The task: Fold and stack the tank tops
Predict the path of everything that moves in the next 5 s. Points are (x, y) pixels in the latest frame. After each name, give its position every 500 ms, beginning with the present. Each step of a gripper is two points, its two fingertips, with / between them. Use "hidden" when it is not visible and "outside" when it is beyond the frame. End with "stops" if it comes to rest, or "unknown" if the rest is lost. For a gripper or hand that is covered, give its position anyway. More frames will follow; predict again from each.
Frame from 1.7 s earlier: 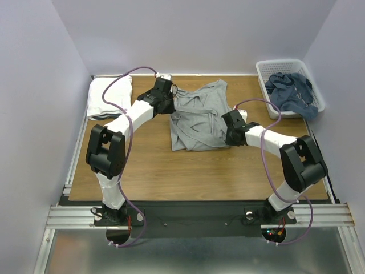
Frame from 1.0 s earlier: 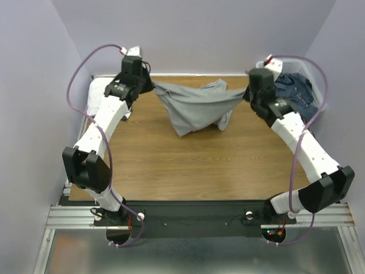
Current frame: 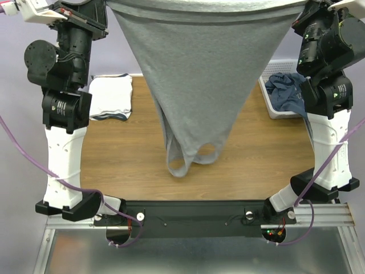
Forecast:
gray tank top: (200, 67) (197, 62) (200, 67) (212, 96) (208, 110) (204, 123) stops
robot's left gripper: outside outside outside (159, 97)/(159, 96) (161, 143)/(161, 143) (159, 149)/(159, 149) (159, 149)/(159, 149) (159, 146)/(160, 145) stops
robot's right gripper: outside outside (299, 1)/(299, 1) (260, 126)/(260, 126) (247, 161)/(249, 164) (244, 147)/(251, 152) (207, 158)/(215, 157) (200, 166)/(207, 163) (198, 170)/(205, 165) (200, 160)/(201, 159) (201, 150)/(201, 150)

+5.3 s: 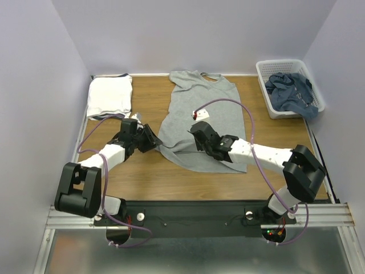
gray tank top: (205, 125) (205, 124) (206, 123) (206, 123) (206, 123) (206, 122) (206, 120) (202, 90) (200, 68) (197, 65) (193, 63)
robot's left gripper: (156, 146)/(162, 142) (165, 149)/(170, 147) (188, 172)/(190, 171) (194, 171)/(199, 167) (194, 169)/(198, 167) (192, 164)/(197, 161) (185, 159)/(185, 159) (147, 108)/(147, 108) (104, 46)/(104, 46) (96, 12)/(96, 12) (105, 4)/(105, 4)
robot's right gripper: (201, 139)/(201, 139) (209, 125)/(209, 125) (209, 123)/(209, 123) (209, 120)/(209, 120) (211, 119)/(211, 119) (210, 117)/(210, 117) (215, 113)/(215, 113) (248, 60)/(248, 60) (293, 13)/(293, 13) outside outside

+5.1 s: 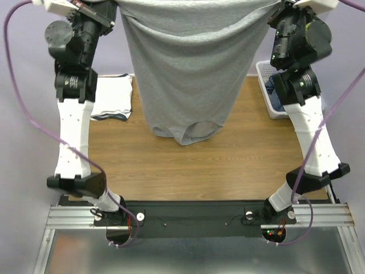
gray tank top: (192, 62) (201, 57) (200, 31) (197, 90) (196, 126) (197, 125) stops
robot's left gripper: outside outside (119, 10)/(119, 10) (157, 157)/(157, 157) (158, 161)/(160, 159) (157, 158)/(161, 157) (185, 148)/(192, 150) (190, 156)/(197, 161) (188, 155)/(192, 159) (189, 152)/(189, 152) (185, 134)/(185, 134)
robot's right gripper: outside outside outside (251, 131)/(251, 131) (249, 143)/(249, 143) (252, 129)/(252, 129) (251, 123)/(251, 123) (251, 124)/(251, 124) (250, 124)/(250, 124) (250, 124)/(250, 124) (248, 128)/(248, 128)

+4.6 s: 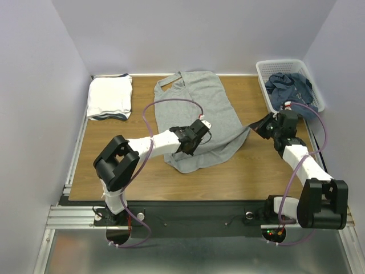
robot's left gripper: (187, 148)/(187, 148) (186, 134)/(186, 134) (182, 130)/(182, 130) (174, 125)/(174, 125) (168, 122)/(168, 122) (166, 124)/(167, 124) (168, 122)/(172, 122) (180, 131)/(185, 133) (180, 134)/(185, 135) (179, 138)/(182, 140) (177, 140)/(182, 142)
robot's right gripper: (250, 125)/(250, 125) (248, 127)/(248, 127) (245, 123)/(245, 123) (240, 115)/(240, 115) (237, 115)/(237, 115) (233, 115)/(238, 118) (223, 116)/(230, 118) (189, 153)/(196, 152) (188, 158)/(193, 157) (191, 165)/(192, 165) (187, 169)/(187, 169)

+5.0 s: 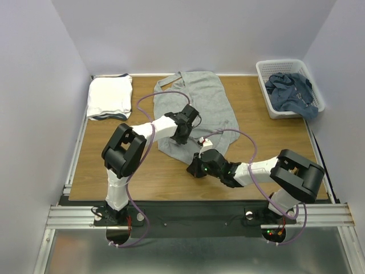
gray tank top: (195, 119) (195, 119) (195, 119) (195, 119) (196, 119) (197, 119) (198, 118) (199, 113) (191, 105) (190, 114) (191, 130)
robot's left gripper: (178, 140)/(182, 142) (177, 140)/(182, 143) (179, 140)/(179, 140) (181, 136)/(181, 136) (183, 133)/(183, 133) (183, 131)/(183, 131) (182, 128)/(182, 128) (164, 113)/(164, 113) (140, 96)/(140, 96) (133, 81)/(133, 81) (166, 157)/(167, 156)
robot's right gripper: (187, 169)/(188, 169) (190, 167)/(190, 167) (194, 168)/(194, 168) (207, 162)/(213, 162) (222, 161)/(230, 164) (218, 157)/(226, 159) (224, 158)/(224, 158) (235, 159)/(235, 159) (255, 129)/(255, 129) (260, 98)/(260, 98) (234, 168)/(234, 168)

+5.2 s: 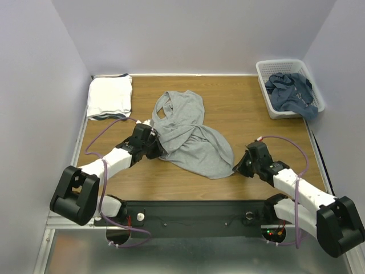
gray tank top: (191, 136) (191, 136) (193, 133) (194, 131) (195, 131) (192, 124) (194, 107) (198, 79) (202, 54) (199, 62) (196, 54)
robot's left gripper: (166, 153)/(166, 153) (157, 141)/(163, 139) (158, 140)/(163, 138) (164, 142)/(170, 141) (167, 143)/(171, 143) (164, 125)/(164, 125) (155, 91)/(155, 91) (126, 40)/(126, 40) outside outside outside
robot's right gripper: (234, 169)/(234, 169) (236, 167)/(236, 167) (245, 157)/(245, 157) (254, 143)/(254, 143) (253, 143)/(253, 143) (254, 137)/(254, 137) (257, 90)/(257, 90) (282, 19)/(282, 19) outside outside outside

